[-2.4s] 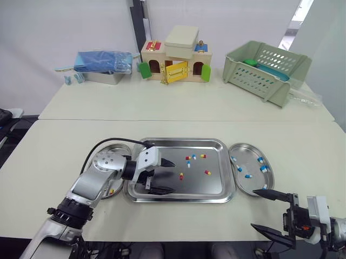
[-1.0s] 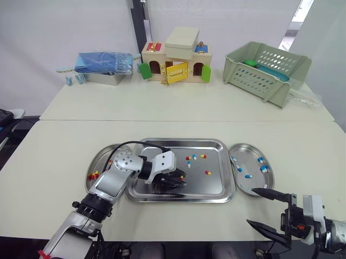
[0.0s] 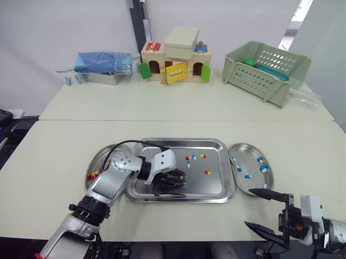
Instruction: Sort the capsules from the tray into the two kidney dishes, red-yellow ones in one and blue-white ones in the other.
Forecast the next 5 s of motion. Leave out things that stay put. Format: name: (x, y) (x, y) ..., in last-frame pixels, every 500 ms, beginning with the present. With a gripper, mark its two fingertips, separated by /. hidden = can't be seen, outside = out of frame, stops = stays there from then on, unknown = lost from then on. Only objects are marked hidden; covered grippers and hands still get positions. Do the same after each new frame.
red-yellow capsule: (182, 178) (148, 166) (119, 167) (115, 167) (110, 167) (111, 170) stops
left gripper: (186, 174)/(186, 181) (151, 163)/(153, 169) (119, 165)/(122, 169) (116, 164)/(120, 169) (112, 160)/(120, 168) (104, 155)/(120, 171) (72, 156)/(92, 171) (22, 167)/(47, 180) (10, 178)/(36, 190) (25, 175)/(50, 188) (57, 161)/(77, 177)
right gripper: (248, 190)/(244, 221) (239, 192)/(240, 229) (234, 189)/(237, 226) (235, 188)/(238, 224) (234, 186)/(236, 221) (236, 184)/(238, 218) (256, 175)/(256, 204) (292, 158)/(285, 178) (302, 150)/(294, 168) (295, 153)/(289, 174) (277, 166)/(276, 191)

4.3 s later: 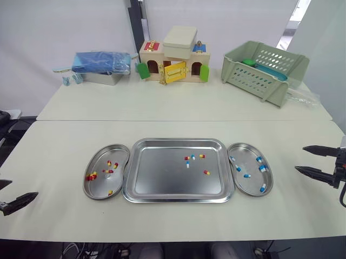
blue-white capsule: (188, 165) (188, 165) (188, 165) (188, 165) (188, 165) (188, 165) (188, 165) (188, 165) (188, 165) (187, 165) (201, 165)
left gripper: (13, 181)/(39, 193) (44, 167)/(66, 181) (75, 175)/(94, 197) (106, 198)/(122, 232) (122, 212)/(138, 251) (122, 208)/(139, 245) (123, 206)/(141, 241) (123, 205)/(141, 240) (123, 205)/(141, 239) (123, 206)/(142, 239) (128, 208)/(144, 244)
right gripper: (302, 148)/(294, 167) (284, 161)/(281, 184) (257, 161)/(257, 186) (225, 153)/(226, 178) (195, 151)/(195, 173) (187, 154)/(187, 172) (185, 156)/(184, 172) (185, 158)/(184, 172) (185, 159)/(184, 170) (185, 161)/(184, 169) (198, 161)/(198, 168)

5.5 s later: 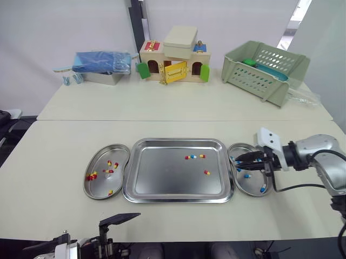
blue-white capsule: (238, 163) (250, 166) (252, 169) (250, 172) (251, 178) (250, 181) stops
left gripper: (141, 214)/(149, 258) (142, 212)/(150, 257) (142, 211)/(151, 254) (138, 201)/(150, 239) (110, 167)/(128, 191) (39, 158)/(63, 173) (20, 160)/(44, 175) (66, 148)/(84, 167) (129, 146)/(140, 167) (177, 149)/(184, 170) (185, 147)/(191, 168)
right gripper: (235, 160)/(235, 166) (246, 163)/(246, 169) (251, 164)/(250, 173) (254, 160)/(253, 174) (271, 152)/(268, 174) (292, 163)/(287, 182) (296, 165)/(290, 185) (278, 177)/(275, 202) (263, 189)/(260, 219) (254, 197)/(250, 229) (255, 194)/(246, 221)

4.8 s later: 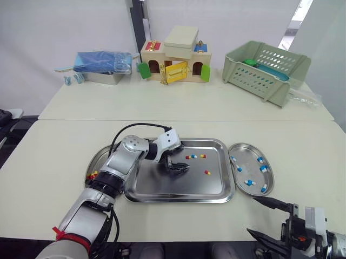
red-yellow capsule: (188, 158) (189, 158) (189, 159) (188, 160) (177, 162) (125, 158) (108, 163) (111, 175) (112, 184) stops
left gripper: (183, 146)/(190, 166) (186, 149)/(191, 167) (189, 156)/(191, 161) (190, 157)/(191, 162) (178, 160)/(179, 164) (125, 156)/(127, 160) (108, 161)/(111, 165) (104, 160)/(114, 167) (96, 157)/(114, 167) (70, 155)/(91, 167) (34, 157)/(59, 170)
right gripper: (252, 197)/(247, 228) (256, 191)/(246, 215) (256, 189)/(245, 213) (254, 187)/(243, 213) (248, 189)/(240, 216) (236, 190)/(235, 224) (234, 186)/(233, 218) (234, 184)/(232, 216) (242, 176)/(240, 205) (267, 162)/(261, 186) (293, 155)/(284, 171)

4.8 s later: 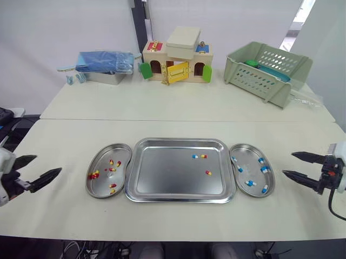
blue-white capsule: (195, 156) (194, 156) (194, 157) (194, 157) (194, 157) (195, 157) (194, 156) (194, 157) (226, 162) (251, 166) (257, 170)
left gripper: (38, 155)/(62, 168) (29, 160)/(54, 174) (79, 181)/(98, 206) (110, 221)/(131, 257) (112, 217)/(135, 246) (112, 213)/(136, 239) (111, 212)/(136, 238) (112, 212)/(136, 238) (124, 210)/(144, 243) (134, 209)/(151, 248) (134, 207)/(151, 245)
right gripper: (291, 154)/(282, 171) (295, 156)/(287, 172) (294, 151)/(287, 167) (274, 148)/(269, 165) (221, 147)/(215, 162) (196, 150)/(190, 160) (193, 153)/(189, 160) (192, 154)/(190, 160) (224, 160)/(223, 164) (250, 165)/(249, 168) (255, 164)/(255, 170)

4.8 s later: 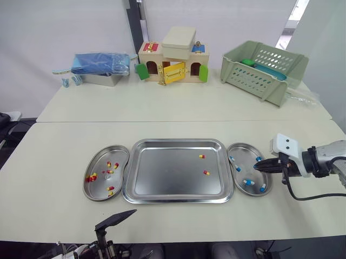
blue-white capsule: (256, 167) (258, 173) (261, 179) (263, 184) stops
left gripper: (137, 210)/(152, 250) (130, 202)/(149, 237) (123, 193)/(145, 223) (111, 185)/(136, 210) (79, 178)/(103, 199) (46, 171)/(70, 187) (49, 165)/(70, 181) (102, 163)/(115, 183) (172, 163)/(175, 187) (206, 164)/(204, 189) (211, 169)/(209, 186)
right gripper: (254, 166)/(254, 168) (257, 163)/(256, 172) (260, 160)/(259, 176) (265, 158)/(262, 179) (275, 161)/(271, 181) (285, 163)/(280, 183) (285, 169)/(281, 190) (276, 179)/(272, 202) (265, 188)/(259, 214) (261, 193)/(252, 219) (261, 195)/(251, 220)

